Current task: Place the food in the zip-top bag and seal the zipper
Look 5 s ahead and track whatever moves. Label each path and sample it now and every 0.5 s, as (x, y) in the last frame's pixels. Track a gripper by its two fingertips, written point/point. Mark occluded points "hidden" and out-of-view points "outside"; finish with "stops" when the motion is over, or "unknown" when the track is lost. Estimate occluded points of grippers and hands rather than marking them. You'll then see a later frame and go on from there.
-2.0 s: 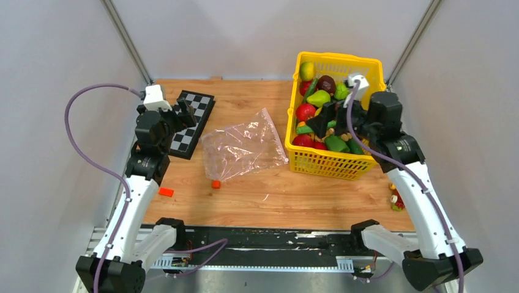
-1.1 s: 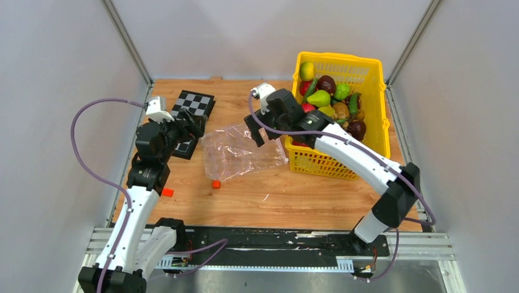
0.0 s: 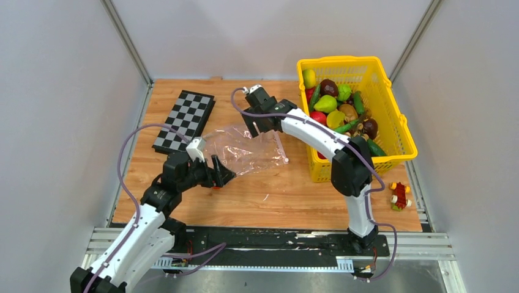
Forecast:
robot's left gripper: (220, 173)/(235, 174) (228, 186)/(244, 187) (211, 189)/(228, 186) (208, 186)/(225, 182) (226, 182)/(240, 180) (197, 186)/(216, 179) (217, 155)/(233, 155) (250, 159)/(264, 165) (249, 152)/(262, 156) (253, 151)/(263, 154) (251, 151)/(251, 151)
robot's right gripper: (258, 130)/(276, 121) (264, 128)/(280, 122) (263, 135)/(273, 131) (268, 131)/(269, 131) (268, 129)/(268, 129) (266, 131)/(267, 131) (262, 137)/(262, 136) stops

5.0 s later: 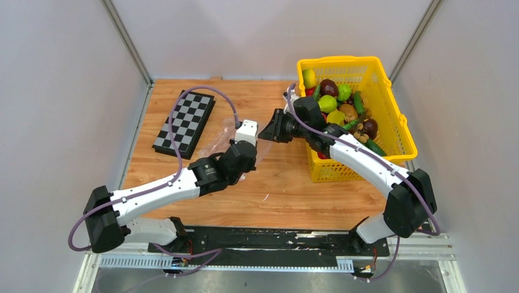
robot's left gripper: (252, 151)/(252, 151) (248, 148)/(248, 148) (249, 151)/(249, 151) (247, 152)/(251, 153) (244, 152)/(250, 153) (247, 150)/(247, 150) (230, 148)/(230, 148) (231, 152)/(231, 152) stops
robot's right gripper: (259, 136)/(262, 136) (264, 138)/(271, 138) (258, 144)/(265, 145) (258, 143)/(259, 143) (259, 145)/(259, 144) (261, 150)/(262, 150) (273, 147)/(273, 147) (264, 144)/(276, 137) (319, 101)/(342, 100) (345, 121)/(367, 122) (352, 132)/(357, 132)

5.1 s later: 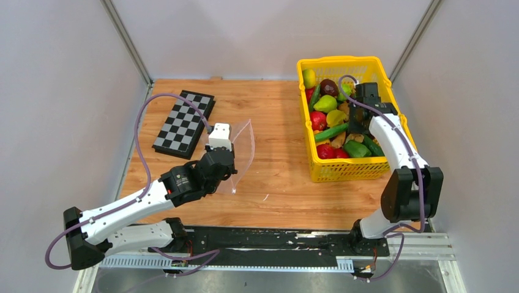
twiggy bunch of tan longans: (356, 131) (361, 129) (325, 128) (289, 127) (267, 128) (260, 131) (261, 131) (259, 122) (259, 119) (257, 124) (255, 131)
robot's left gripper: (233, 153)/(233, 153) (233, 153)/(233, 153) (235, 153)/(235, 153) (240, 151)/(240, 151) (248, 152)/(248, 152) (251, 146)/(251, 146) (245, 145)/(245, 145) (247, 145)/(247, 145) (250, 143)/(250, 143) (252, 142)/(252, 142) (243, 137)/(243, 137)
robot's right gripper: (353, 131)/(357, 131) (357, 119)/(361, 119) (323, 112)/(326, 113) (287, 129)/(289, 128) (265, 140)/(268, 138) (258, 144)/(261, 143) (259, 142)/(263, 140) (258, 135)/(261, 133) (257, 130)/(261, 129) (249, 137)/(251, 136) (256, 142)/(258, 140)

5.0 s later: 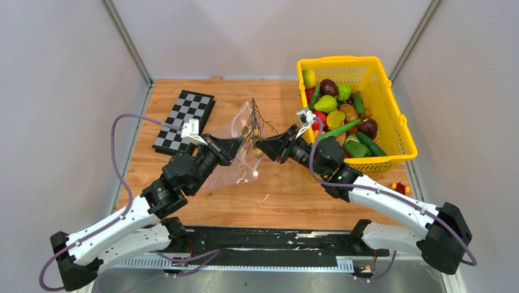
twiggy bunch of tan longans: (255, 130) (257, 134) (258, 134) (253, 129) (250, 134) (244, 135) (249, 141) (251, 144) stops
robot's right gripper: (256, 142)/(258, 140) (259, 147)/(262, 144) (262, 143)/(266, 140) (252, 148)/(262, 137) (246, 148)/(251, 140) (249, 150)/(258, 138) (260, 134)/(275, 127) (257, 133)/(270, 129) (261, 126)/(264, 125) (257, 127)/(257, 126) (254, 128)/(255, 127)

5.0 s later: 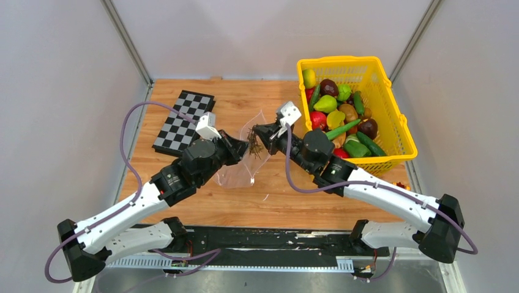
clear zip-top bag: (244, 153) (238, 148) (235, 149) (234, 155) (238, 156) stops
twiggy bunch of tan longans: (255, 144) (242, 151) (234, 156) (230, 162) stops
robot's left gripper: (249, 142)/(249, 142) (239, 137)/(239, 137) (236, 132)/(236, 132) (232, 147)/(232, 147) (244, 149)/(244, 149) stops
robot's right gripper: (254, 127)/(255, 126) (244, 142)/(256, 126) (284, 116)/(303, 107) (321, 108)/(342, 108) (332, 118)/(351, 125) (338, 119)/(345, 129) (338, 118)/(348, 130) (336, 121)/(343, 130) (346, 119)/(347, 120) (346, 115)/(353, 122) (328, 127)/(334, 135)

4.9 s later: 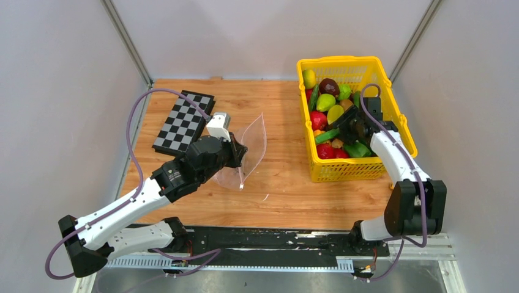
clear zip-top bag: (240, 155) (239, 154) (240, 154) (242, 154) (249, 158) (258, 159) (252, 155) (250, 151) (243, 148) (238, 146) (245, 154)
twiggy bunch of tan longans: (233, 161) (233, 161) (234, 162) (237, 163) (249, 166) (258, 168) (248, 171) (248, 167) (241, 164) (234, 161) (238, 162)
long green cucumber: (337, 131) (335, 131) (344, 108) (313, 114) (276, 126) (263, 129) (253, 159) (249, 160) (242, 156) (233, 158) (239, 164)
robot's left gripper: (247, 147)/(247, 147) (246, 147)/(246, 147) (246, 147)/(246, 147) (249, 147)/(249, 147) (255, 148)/(255, 148) (261, 151)/(261, 151) (255, 145)/(255, 145) (252, 145)/(252, 145) (234, 138)/(234, 138) (239, 136)/(239, 136) (248, 147)/(248, 147)
robot's right gripper: (330, 126)/(337, 135) (328, 128)/(331, 133) (334, 106)/(338, 109) (301, 120)/(304, 117) (265, 134)/(267, 127) (253, 133)/(255, 125) (256, 142)/(259, 130) (256, 146)/(258, 136) (281, 118)/(298, 103) (313, 97)/(329, 96) (311, 86)/(324, 86)

